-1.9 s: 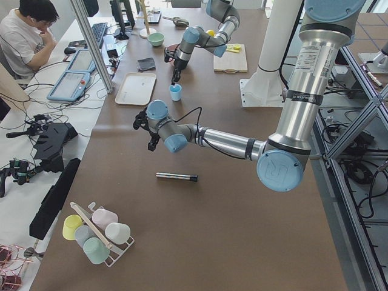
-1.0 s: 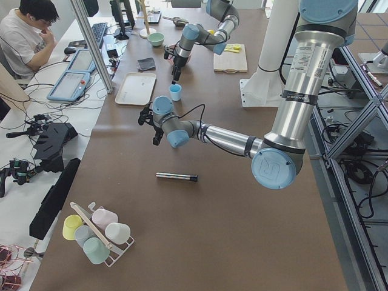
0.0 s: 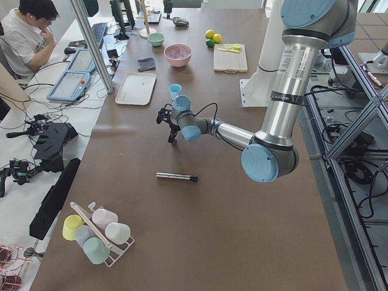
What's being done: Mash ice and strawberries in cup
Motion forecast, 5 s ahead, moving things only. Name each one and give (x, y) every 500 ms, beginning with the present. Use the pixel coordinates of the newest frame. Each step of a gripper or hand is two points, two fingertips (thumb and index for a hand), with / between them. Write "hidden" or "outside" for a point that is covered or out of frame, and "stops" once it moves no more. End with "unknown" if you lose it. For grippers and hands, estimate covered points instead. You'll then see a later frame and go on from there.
red strawberry: (173, 142) (173, 142) (173, 142) (173, 139) (170, 122) (167, 105) (170, 95) (174, 87) (176, 82) (174, 84) (173, 85)
robot's left gripper: (171, 142)/(176, 130) (171, 145)/(176, 132) (171, 145)/(175, 135) (171, 144)/(174, 138) (169, 139)/(170, 135) (165, 109)/(166, 105) (170, 89)/(172, 84) (175, 82)/(177, 78) (175, 84)/(177, 80) (174, 86)/(176, 82) (172, 87)/(174, 83)
robot's right gripper: (168, 18)/(165, 13) (171, 14)/(168, 8) (174, 14)/(170, 8) (175, 14)/(171, 8) (175, 14)/(171, 9) (175, 14)/(172, 9) (180, 11)/(176, 6) (185, 8)/(180, 2) (186, 8)/(181, 3) (185, 9)/(180, 4) (184, 10)/(179, 5)

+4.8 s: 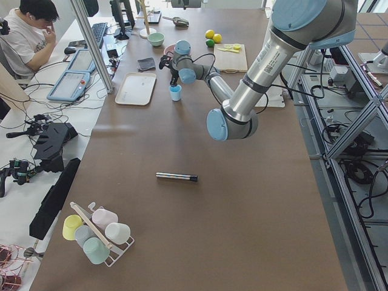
robot's left gripper: (173, 87)/(174, 83) (172, 88)/(174, 82) (165, 95)/(169, 83) (150, 123)/(154, 109) (150, 168)/(154, 153) (155, 183)/(159, 168) (158, 182)/(161, 167) (162, 181)/(164, 166) (164, 182)/(167, 168) (167, 182)/(169, 169) (168, 180)/(170, 171)

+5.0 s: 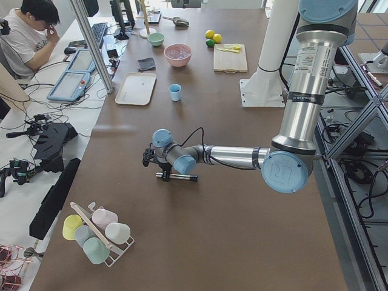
steel muddler with black tip: (177, 176) (173, 169) (170, 162) (166, 154) (151, 121) (153, 102) (157, 86) (161, 70) (161, 68) (161, 69) (162, 72)
hand on the left: (48, 32)/(50, 26) (51, 34)/(54, 30) (53, 36)/(57, 34) (56, 38)/(61, 37) (56, 39)/(61, 39) (52, 42)/(57, 43) (48, 46)/(53, 47) (43, 50)/(48, 52) (42, 47)/(47, 48) (41, 42)/(46, 43) (45, 40)/(50, 41)
hand on the right: outside outside outside outside outside outside outside (47, 46)/(50, 50) (49, 30)/(52, 32) (50, 11)/(54, 9) (47, 23)/(51, 22)
robot's left gripper: (168, 180)/(170, 170) (168, 179)/(169, 172) (168, 175)/(169, 170) (158, 158)/(159, 153) (142, 123)/(143, 118) (143, 86)/(144, 82) (149, 72)/(150, 68) (151, 67)/(152, 62) (159, 68)/(160, 64) (153, 68)/(154, 64) (152, 70)/(153, 66)

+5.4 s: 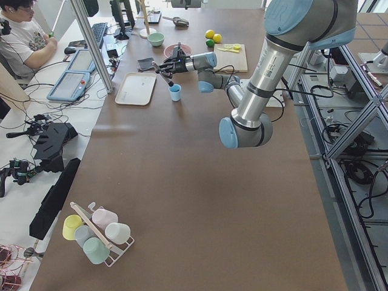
robot's left gripper: (156, 72)/(156, 69) (160, 74)/(161, 70) (160, 75)/(161, 72) (160, 78)/(161, 75) (161, 78)/(161, 74) (155, 69)/(156, 65) (155, 71)/(155, 68) (157, 73)/(158, 69) (161, 75)/(161, 72) (162, 77)/(163, 73) (162, 78)/(163, 74)

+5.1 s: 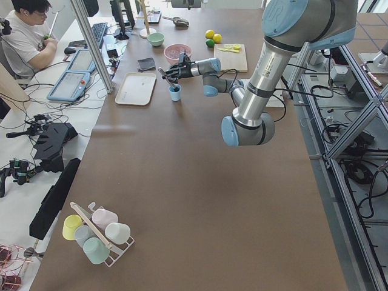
steel muddler with black tip: (169, 79) (161, 84) (154, 88) (157, 115) (163, 149) (167, 173) (170, 177) stops
robot's left gripper: (162, 78)/(163, 74) (157, 71)/(158, 67) (145, 82)/(146, 78) (142, 122)/(142, 117) (150, 164)/(151, 159) (159, 176)/(160, 172) (161, 181)/(163, 176) (152, 183)/(157, 166) (139, 160)/(143, 143) (133, 176)/(139, 156) (158, 207)/(163, 184)

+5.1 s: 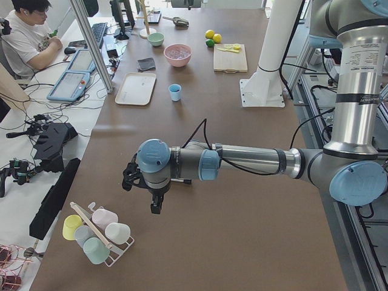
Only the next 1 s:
robot's left gripper: (159, 208)/(163, 185) (154, 202)/(159, 179) (146, 200)/(152, 177)
robot's right gripper: (189, 10)/(184, 5) (190, 11)/(186, 6) (182, 5)/outside

